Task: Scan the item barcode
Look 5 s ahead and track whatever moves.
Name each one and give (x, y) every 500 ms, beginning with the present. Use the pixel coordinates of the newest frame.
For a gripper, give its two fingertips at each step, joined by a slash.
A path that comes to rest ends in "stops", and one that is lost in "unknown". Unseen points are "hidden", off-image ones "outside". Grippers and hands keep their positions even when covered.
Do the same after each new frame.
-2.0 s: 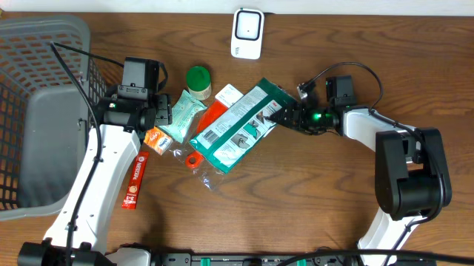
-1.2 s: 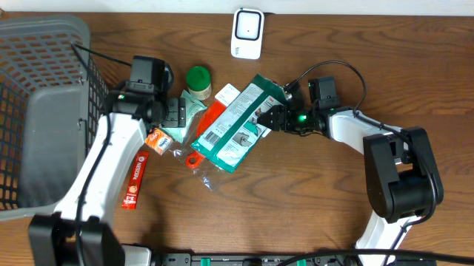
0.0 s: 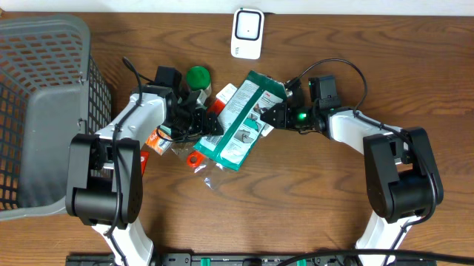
robot's left gripper: (202, 137)/(224, 132) (205, 134)/(226, 130) (206, 131)/(226, 128) (206, 124)/(228, 121) (207, 135)/(224, 134) (238, 139)/(252, 141) (228, 133)/(244, 134) (219, 123)/(235, 122) (238, 128)/(254, 129) (236, 126)/(253, 127) (232, 125)/(249, 123)
robot's right gripper: (261, 117)/(269, 119) (255, 119)/(258, 119) (254, 117)/(254, 117) (253, 118)/(253, 118) (257, 116)/(257, 116) (262, 117)/(263, 117) (263, 118)/(264, 118) (264, 119)/(264, 119) (256, 119)/(270, 120) (255, 111)/(268, 113) (251, 114)/(264, 115)

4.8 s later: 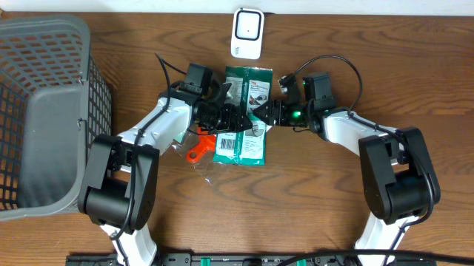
robot's left gripper: (235, 127)/(252, 126) (233, 123)/(249, 121) (199, 111)/(214, 104) (200, 114)/(215, 108) (211, 116)/(225, 110) (217, 115)/(230, 109) (231, 122)/(243, 118) (228, 120)/(238, 117) (232, 119)/(232, 118) (231, 118)/(232, 117) (231, 105)/(232, 105)
robot's right gripper: (254, 112)/(267, 113) (250, 114)/(263, 116) (250, 114)/(260, 115) (249, 114)/(257, 115) (249, 114)/(257, 115) (249, 115)/(256, 116) (250, 115)/(255, 116) (253, 118)/(253, 118) (251, 116)/(251, 116) (251, 114)/(251, 114) (250, 105)/(250, 105)

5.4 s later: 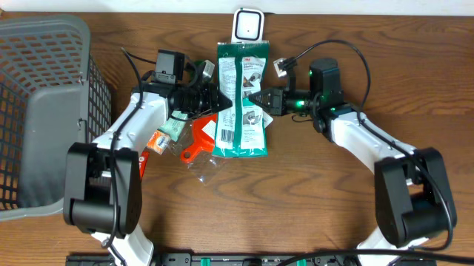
green 3M glove packet: (241, 100) (243, 89) (245, 86) (247, 80) (248, 76) (250, 77) (257, 75) (267, 73) (276, 74) (285, 77) (305, 88)
robot's left gripper: (231, 103)/(232, 103) (231, 93)/(232, 92) (231, 91)/(232, 90) (229, 83)/(230, 83) (231, 83)/(232, 83) (230, 81)/(231, 81) (222, 76)/(223, 76) (214, 73)/(215, 72) (201, 86)/(220, 79) (187, 99)/(212, 91) (176, 110)/(203, 100)
robot's right gripper: (250, 97)/(250, 97) (254, 96)/(254, 96) (255, 92)/(255, 92) (258, 87)/(258, 87) (264, 86)/(264, 86) (265, 85)/(265, 85) (280, 79)/(280, 79) (285, 75)/(285, 75) (286, 76)/(286, 76) (293, 77)/(293, 77) (308, 91)/(308, 91)

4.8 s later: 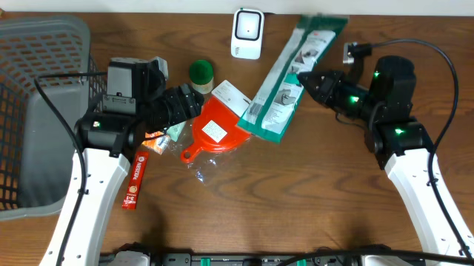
green 3M glove packet: (293, 77) (323, 106) (310, 127) (309, 134) (323, 153) (323, 152) (302, 121) (295, 109) (291, 102) (290, 97) (301, 98)
robot's left gripper: (177, 107)/(203, 98) (178, 113)/(204, 103) (176, 115)/(202, 104) (176, 115)/(202, 104) (175, 117)/(201, 106) (175, 117)/(202, 107) (175, 119)/(201, 110) (179, 120)/(205, 112) (194, 118)/(226, 115) (228, 108)/(255, 116) (246, 102)/(268, 125)
robot's right gripper: (300, 76)/(300, 76) (324, 100)/(324, 100) (318, 112)/(318, 112) (312, 109)/(312, 109) (343, 134)/(343, 134) (331, 140)/(331, 140) (313, 102)/(313, 102) (311, 69)/(311, 69) (308, 68)/(308, 68) (311, 73)/(311, 73) (328, 73)/(328, 73)

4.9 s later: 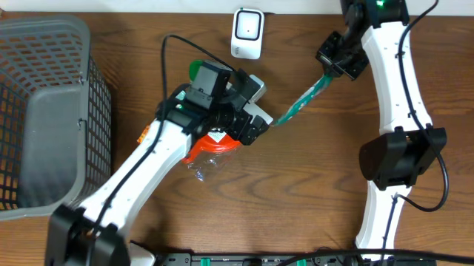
green 3M glove packet: (303, 99) (293, 92) (287, 92) (282, 89) (284, 91) (286, 91) (289, 85) (291, 84) (278, 58) (276, 49) (271, 42)
robot's left gripper: (245, 106)/(268, 127) (256, 99)/(278, 123) (247, 91)/(273, 113) (258, 103)/(264, 108) (260, 105)/(261, 106) (263, 104)/(264, 105) (254, 99)/(255, 99) (246, 88)/(247, 88) (249, 80)/(249, 80) (250, 70)/(251, 70) (242, 57)/(243, 57)
robot's right gripper: (327, 74)/(327, 74) (317, 65)/(317, 65) (307, 68)/(307, 68) (302, 70)/(302, 70) (304, 73)/(304, 73) (295, 67)/(313, 80) (316, 66)/(338, 84) (348, 73)/(370, 92) (347, 74)/(370, 91) (345, 75)/(367, 91) (343, 75)/(365, 91)

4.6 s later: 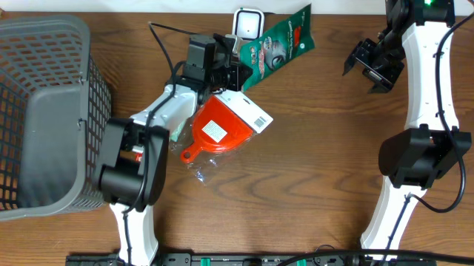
green 3M glove packet: (276, 49) (269, 40) (263, 32) (275, 39) (300, 57) (317, 73) (333, 88) (329, 97) (327, 101) stops
robot's left gripper: (251, 69)/(252, 69) (237, 53)/(238, 53) (236, 44)/(237, 44) (249, 53)/(250, 53) (274, 67)/(275, 68) (300, 83)/(301, 83) (304, 95)/(305, 95) (303, 104)/(303, 105) (293, 109)/(294, 110) (291, 110)/(292, 111) (289, 108)/(290, 109)
robot's right gripper: (345, 75)/(367, 91) (340, 75)/(362, 91) (333, 77)/(356, 91) (341, 78)/(363, 90) (364, 78)/(384, 89) (400, 65)/(421, 80) (401, 62)/(417, 73) (374, 53)/(400, 71) (342, 71)/(363, 88) (335, 72)/(357, 89) (337, 75)/(356, 90)

